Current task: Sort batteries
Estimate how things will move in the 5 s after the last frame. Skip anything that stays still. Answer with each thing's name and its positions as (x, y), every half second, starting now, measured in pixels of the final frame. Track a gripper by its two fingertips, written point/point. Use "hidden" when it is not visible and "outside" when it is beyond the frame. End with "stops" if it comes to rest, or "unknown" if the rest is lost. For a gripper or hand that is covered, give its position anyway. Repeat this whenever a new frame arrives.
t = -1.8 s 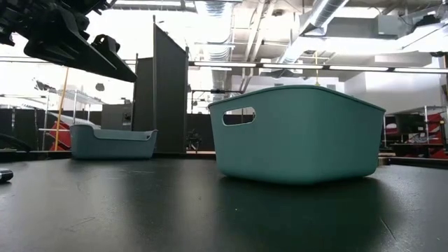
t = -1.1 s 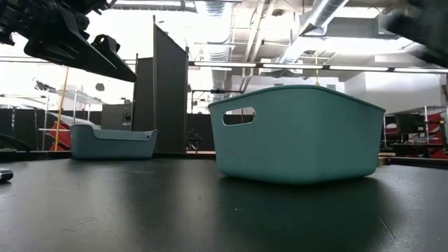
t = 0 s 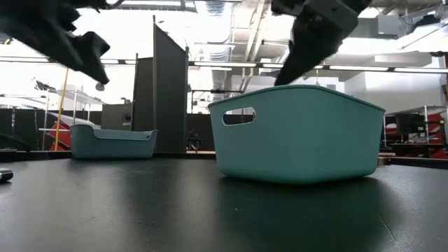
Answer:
left gripper: (104, 84)/(109, 81) (46, 131)/(53, 127) (25, 140)/(54, 136) (4, 149)/(56, 144) (0, 146)/(67, 142) (0, 145)/(68, 141) (0, 144)/(71, 140) (0, 146)/(73, 142) (0, 150)/(74, 145) stops
right gripper: (273, 87)/(277, 89) (255, 71)/(260, 76) stops

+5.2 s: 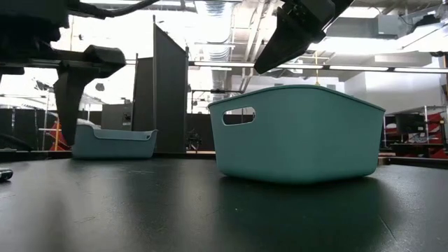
silver battery with black end: (2, 175) (6, 175) (8, 175) (7, 176) (5, 179) (3, 179) (5, 179) (53, 148) (102, 118) (139, 95) (132, 103)
left gripper: (0, 150)/(71, 146) (0, 151)/(65, 147) (0, 157)/(63, 152) (0, 160)/(61, 155) (0, 175)/(57, 169) (0, 180)/(39, 175) (0, 183)/(15, 181) (49, 153)/(59, 151) (98, 123)/(104, 121) (135, 100)/(138, 98) (126, 107)/(130, 106)
right gripper: (254, 69)/(259, 74) (254, 69)/(259, 74) (254, 69)/(259, 74) (254, 68)/(259, 74) (254, 68)/(259, 74) (254, 68)/(259, 74) (254, 68)/(259, 74) (253, 67)/(258, 73) (252, 66)/(257, 72) (250, 64)/(255, 69) (246, 58)/(250, 64)

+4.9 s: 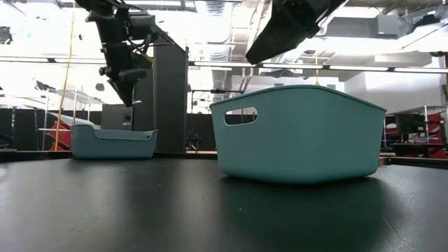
silver battery: hidden hidden hidden hidden hidden hidden hidden (20, 177) (48, 174) (109, 146) (141, 102)
silver battery with black end: hidden hidden hidden hidden hidden hidden hidden hidden (2, 169) (9, 167) (20, 165)
left gripper: (128, 106)/(131, 105) (118, 107)/(125, 109) (106, 92)/(114, 94) (30, 135)/(52, 133) (0, 158)/(27, 153) (0, 169)/(23, 165) (0, 182)/(18, 178) (0, 184)/(41, 180) (34, 181)/(58, 176) (97, 152)/(109, 148) (136, 106)/(139, 104)

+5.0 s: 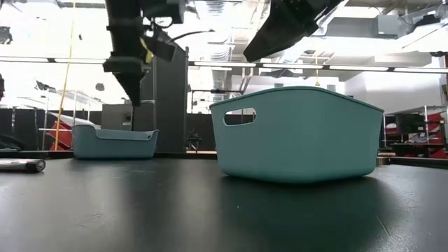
silver battery: (141, 102) (124, 113) hidden hidden hidden hidden hidden hidden hidden hidden hidden
silver battery with black end: (20, 165) (37, 164) (51, 163) (66, 162) (74, 161) (78, 161) (94, 151) (122, 132) hidden hidden hidden
left gripper: (136, 106)/(139, 104) (118, 116)/(121, 115) (106, 120)/(111, 119) (94, 124)/(102, 124) (78, 145)/(90, 145) (70, 162)/(80, 160) (88, 156)/(94, 154) (120, 137)/(123, 135) (124, 126)/(128, 125) (129, 116)/(133, 114) (98, 105)/(107, 107)

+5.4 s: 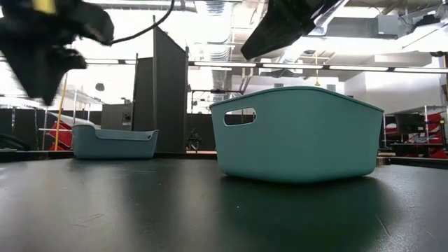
silver battery with black end: hidden hidden hidden hidden hidden (23, 153) (112, 111) (134, 97) hidden hidden hidden
left gripper: (32, 98)/(48, 106) (18, 123)/(27, 127) (4, 149)/(6, 148) (0, 168)/(0, 164) (0, 175)/(0, 171) (15, 164)/(21, 162) (114, 116)/(118, 114) (138, 102)/(141, 99) (121, 111)/(128, 112) (118, 97)/(125, 99) (55, 86)/(74, 97)

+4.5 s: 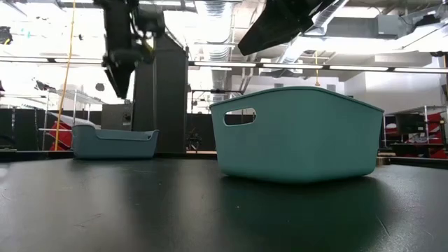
left gripper: (118, 97)/(125, 99) (55, 86)/(74, 97) (12, 123)/(21, 129) (0, 158)/(0, 158) (0, 172)/(0, 169) (48, 151)/(49, 149) (107, 122)/(109, 121) (137, 111)/(141, 110) (134, 114)/(142, 116) (153, 54)/(162, 50) (138, 30)/(143, 26)

